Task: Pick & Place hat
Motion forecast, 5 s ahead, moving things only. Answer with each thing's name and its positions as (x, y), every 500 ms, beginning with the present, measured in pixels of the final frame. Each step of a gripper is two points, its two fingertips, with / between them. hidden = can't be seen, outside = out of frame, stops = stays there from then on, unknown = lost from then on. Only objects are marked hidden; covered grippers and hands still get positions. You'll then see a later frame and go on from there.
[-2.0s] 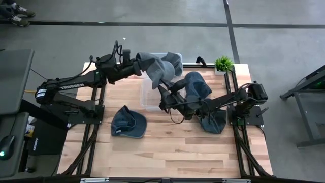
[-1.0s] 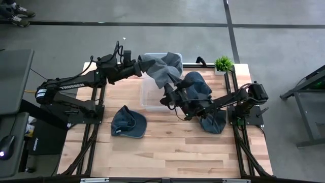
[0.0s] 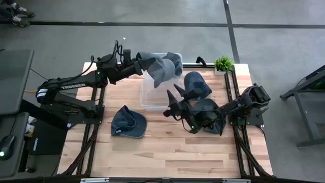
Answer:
gray cap: (158, 68) (161, 69) (162, 69) (163, 67) (163, 68) (163, 69) (163, 70) (161, 67) (155, 56) (160, 49) (157, 45)
robot's left gripper: (155, 58)/(155, 58) (160, 62)/(160, 62) (160, 63)/(160, 63) (161, 64)/(161, 64) (161, 65)/(161, 65) (161, 65)/(161, 65) (161, 65)/(161, 65) (157, 57)/(160, 59) (147, 43)/(152, 47) (129, 33)/(136, 36) (128, 33)/(135, 36)
robot's right gripper: (167, 90)/(174, 84) (158, 83)/(167, 74) (155, 84)/(165, 73) (161, 76)/(171, 67) (160, 76)/(168, 69) (163, 76)/(163, 75) (163, 76)/(163, 76) (160, 70)/(160, 70) (160, 58)/(160, 58) (162, 46)/(162, 46) (165, 41)/(165, 41)

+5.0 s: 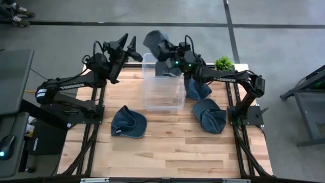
gray cap: (157, 45) (169, 47) (170, 50) (161, 47) (157, 51) (156, 54) (155, 55) (156, 56) stops
robot's left gripper: (128, 33)/(135, 36) (131, 38)/(137, 40) (137, 41)/(143, 44) (141, 45)/(146, 47) (142, 47)/(147, 50) (142, 48)/(147, 51) (142, 48)/(147, 50) (142, 48)/(147, 50) (141, 48)/(146, 50) (147, 47)/(151, 48) (150, 44)/(155, 45)
robot's right gripper: (165, 41)/(165, 41) (178, 43)/(178, 43) (175, 46)/(175, 46) (165, 43)/(165, 43) (161, 47)/(161, 47) (158, 53)/(159, 53) (155, 53)/(159, 52) (161, 52)/(166, 49) (166, 46)/(170, 41) (172, 57)/(176, 52) (192, 85)/(192, 79)

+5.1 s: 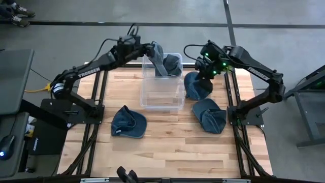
gray cap: (157, 58) (156, 59) (156, 59) (157, 61) (158, 61) (159, 61) (160, 61) (162, 62) (164, 64) (165, 65) (165, 66)
robot's left gripper: (150, 44)/(155, 44) (154, 45)/(159, 45) (150, 44)/(156, 45) (153, 47)/(158, 48) (158, 49)/(160, 49) (165, 47)/(165, 48) (162, 50)/(162, 50) (160, 45)/(160, 45) (163, 50)/(163, 50) (169, 59)/(169, 59) (172, 67)/(172, 67)
robot's right gripper: (194, 86)/(195, 81) (202, 88)/(202, 82) (206, 88)/(206, 81) (207, 88)/(207, 82) (207, 88)/(207, 82) (207, 88)/(206, 81) (206, 87)/(206, 81) (205, 87)/(206, 81) (204, 83)/(206, 77) stops

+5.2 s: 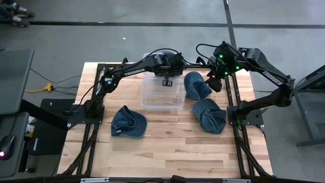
robot's left gripper: (172, 71)/(172, 71) (174, 71)/(174, 74) (173, 63)/(173, 72) (174, 58)/(176, 68) (174, 55)/(178, 64) (170, 55)/(173, 62) (166, 45)/(169, 52) (158, 47)/(160, 54) (150, 50)/(152, 57) (149, 53)/(151, 60) (148, 53)/(150, 60)
robot's right gripper: (204, 83)/(206, 77) (204, 83)/(206, 77) (204, 83)/(206, 77) (205, 79)/(208, 73) (200, 89)/(203, 84) (201, 107)/(204, 103) (196, 118)/(199, 114) (194, 123)/(199, 120) (196, 122)/(201, 119) (193, 119)/(196, 115) (195, 119)/(199, 114)

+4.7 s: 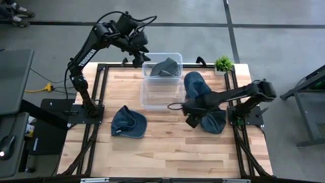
dark teal cap: (210, 116) (210, 116) (210, 116) (210, 116) (211, 115) (211, 115) (209, 114) (206, 111) (204, 109) (202, 103) (202, 84)
robot's left gripper: (148, 53)/(150, 60) (148, 53)/(150, 60) (148, 53)/(150, 60) (148, 53)/(150, 60) (148, 52)/(150, 60) (149, 52)/(150, 59) (149, 52)/(150, 59) (148, 51)/(150, 59) (142, 44)/(143, 51) stops
robot's right gripper: (196, 118)/(199, 113) (195, 119)/(200, 113) (199, 122)/(205, 115) (200, 123)/(207, 118) (201, 122)/(204, 120) (203, 120)/(203, 120) (206, 116)/(207, 116) (201, 117)/(201, 116) (201, 115)/(201, 115) (202, 107)/(203, 107) (202, 93)/(202, 92)

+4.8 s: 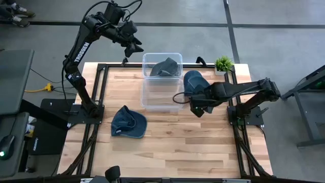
dark teal cap: (202, 98) (201, 64) (184, 67) (173, 73) (168, 82) (167, 88) (165, 90) (163, 92) (163, 93) stops
robot's left gripper: (141, 45)/(143, 51) (140, 44)/(143, 50) (137, 41)/(141, 46) (128, 40)/(132, 46) (120, 39)/(125, 45) (120, 40)/(125, 45) (120, 42)/(124, 46) (118, 42)/(123, 47) (117, 43)/(123, 47) (118, 44)/(123, 48) (124, 61)/(129, 67)
robot's right gripper: (203, 99)/(204, 99) (200, 78)/(201, 77) (189, 78)/(189, 77) (182, 82)/(182, 82) (178, 92)/(178, 92) (176, 99)/(176, 98) (170, 102)/(170, 102) (171, 103)/(170, 98) (176, 105)/(173, 96) (179, 98)/(178, 88) (199, 77)/(202, 67)

